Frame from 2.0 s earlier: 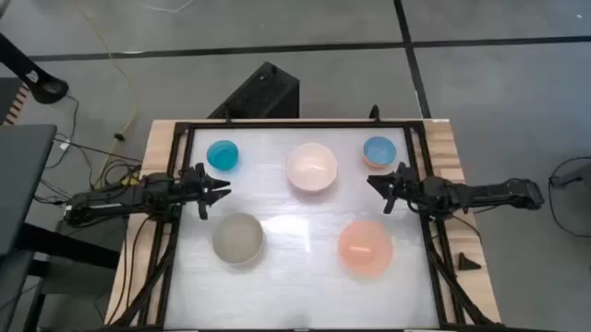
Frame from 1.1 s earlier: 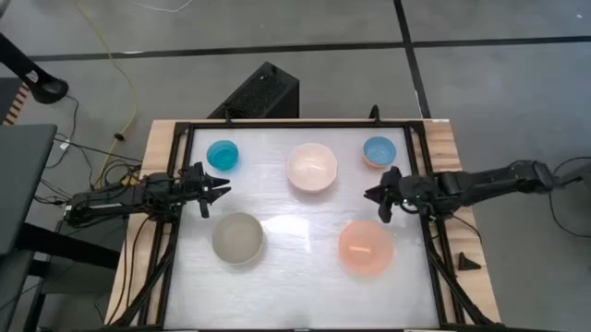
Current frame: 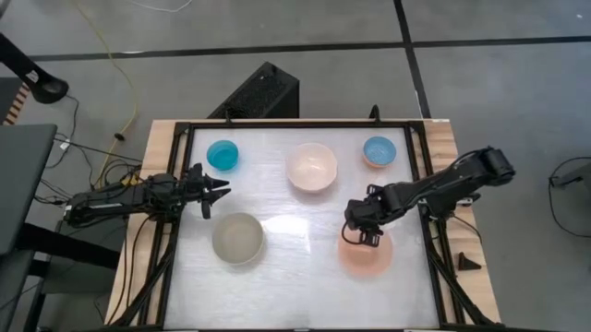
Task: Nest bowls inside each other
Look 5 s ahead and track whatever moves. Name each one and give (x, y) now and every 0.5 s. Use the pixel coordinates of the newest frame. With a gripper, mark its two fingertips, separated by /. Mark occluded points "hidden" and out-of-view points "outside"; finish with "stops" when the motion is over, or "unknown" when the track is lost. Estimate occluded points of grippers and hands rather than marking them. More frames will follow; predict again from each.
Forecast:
large orange bowl: (366, 248) (366, 248) (346, 235) (331, 202) (316, 170) (312, 164) stops
robot's right gripper: (365, 224)/(367, 213) (363, 225)/(364, 223) (351, 208)/(351, 207) (335, 151)/(335, 150) (330, 147)/(331, 147) (326, 151)/(328, 150) (322, 150)/(327, 145) (311, 137)/(315, 133) (316, 137)/(316, 137) (318, 141)/(318, 141) (329, 165)/(329, 165)

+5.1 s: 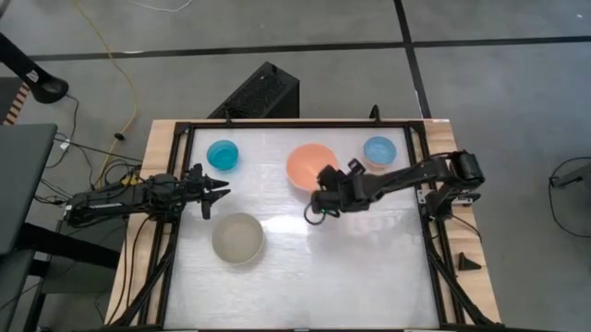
grey bowl: (238, 239) (238, 239) (238, 239) (238, 239) (238, 239) (238, 239) (238, 239) (238, 239) (238, 238) (240, 236) (256, 219)
robot's right gripper: (332, 171)/(332, 171) (335, 173)/(336, 173) (331, 166)/(331, 166) (330, 164)/(330, 164) (330, 166)/(331, 166) (289, 188)/(289, 187) (265, 252)/(264, 246) (259, 267)/(253, 257) (258, 255)/(253, 247) (258, 251)/(258, 250) (271, 248)/(270, 247)

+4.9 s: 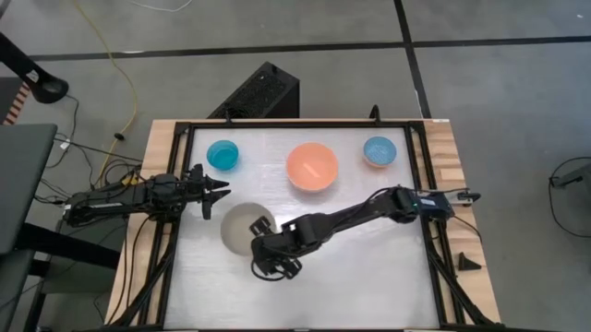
grey bowl: (248, 230) (288, 176) (296, 169) (304, 161) (311, 154) (312, 158) (312, 162) stops
robot's right gripper: (265, 251)/(264, 250) (297, 202)/(297, 201) (311, 171)/(311, 170) (312, 175)/(312, 174) (310, 176)/(310, 175) (312, 178)/(312, 177) (313, 183)/(313, 182) (311, 185)/(312, 180) (310, 184)/(311, 175) (312, 175)/(313, 172) (313, 178)/(313, 177)

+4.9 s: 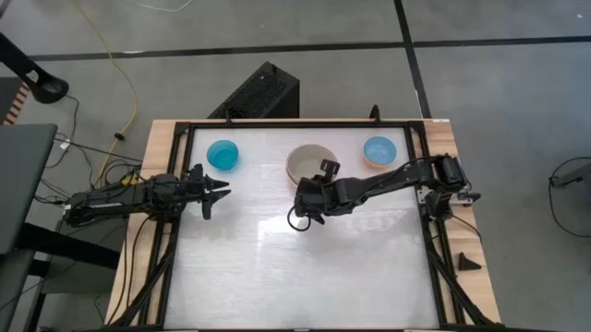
small light blue bowl: (379, 152) (379, 152) (379, 152) (379, 152) (379, 152) (379, 152) (381, 149) (383, 146) (361, 149) (333, 152) (311, 156)
robot's right gripper: (313, 178)/(314, 177) (313, 176)/(314, 176) (313, 180)/(313, 179) (314, 177)/(314, 177) (353, 148)/(354, 148) (368, 159)/(373, 155) (364, 165)/(374, 156) (371, 159)/(372, 158) (361, 152)/(362, 151) (312, 163)/(313, 162) (306, 171)/(307, 169)

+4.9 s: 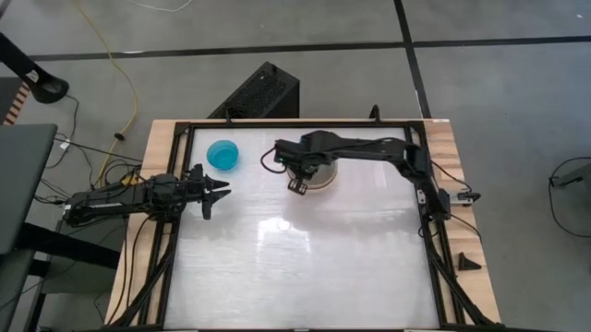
robot's right gripper: (306, 170)/(306, 169) (306, 176)/(307, 175) (308, 179)/(309, 177) (304, 180)/(306, 175) (310, 183)/(315, 174) (317, 183)/(321, 174) (317, 175)/(321, 165) (289, 168)/(293, 159) (240, 175)/(241, 165) (232, 166)/(234, 157) (233, 169)/(233, 159)

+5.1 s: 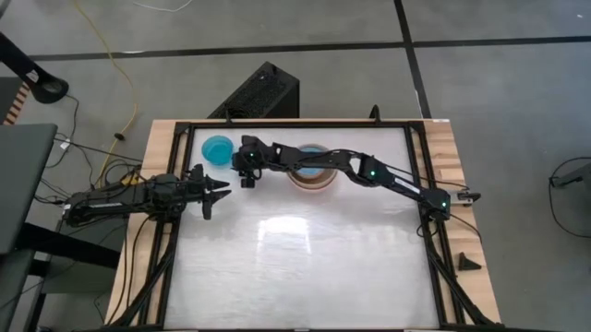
small teal bowl: (218, 150) (217, 150) (216, 150) (216, 150) (216, 150) (216, 151) (214, 152) (242, 178) (277, 210) (304, 231) (306, 232)
robot's left gripper: (229, 184)/(231, 190) (229, 184)/(231, 190) (229, 184)/(231, 190) (228, 175)/(230, 180) (222, 163)/(226, 169) (226, 156)/(230, 161) (226, 162)/(227, 163) (242, 200)/(242, 200) (276, 240)/(276, 240) (298, 246)/(298, 246) (298, 244)/(296, 247)
robot's right gripper: (232, 169)/(233, 159) (230, 170)/(230, 161) (234, 164)/(235, 154) (253, 162)/(254, 152) (286, 148)/(287, 139) (306, 151)/(308, 143) (307, 152)/(309, 143) (328, 158)/(330, 150) (352, 198)/(354, 191) (357, 221)/(359, 213) (354, 228)/(355, 220)

